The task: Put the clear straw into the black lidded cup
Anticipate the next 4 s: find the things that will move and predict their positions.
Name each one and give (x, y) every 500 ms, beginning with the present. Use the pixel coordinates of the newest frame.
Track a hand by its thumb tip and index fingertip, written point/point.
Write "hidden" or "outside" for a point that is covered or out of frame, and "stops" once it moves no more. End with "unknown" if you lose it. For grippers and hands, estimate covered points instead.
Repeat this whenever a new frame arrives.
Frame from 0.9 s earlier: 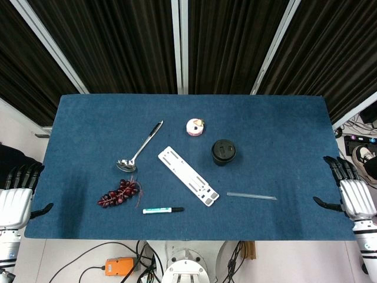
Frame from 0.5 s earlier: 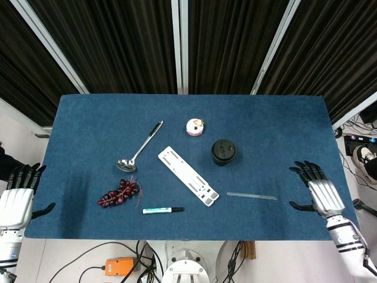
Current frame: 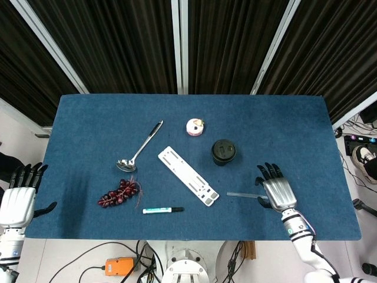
clear straw: (252, 196) (252, 196) (252, 196) (247, 188) (248, 149) (231, 137) (223, 139) (222, 141) (226, 142)
right robot hand: (258, 198)/(256, 183) (248, 198)/(246, 189) (248, 198)/(246, 190) (244, 190)/(243, 184) (247, 152)/(247, 145) (230, 140)/(231, 134) (222, 142)/(223, 137) (221, 144)/(222, 139) (226, 144)/(226, 138)

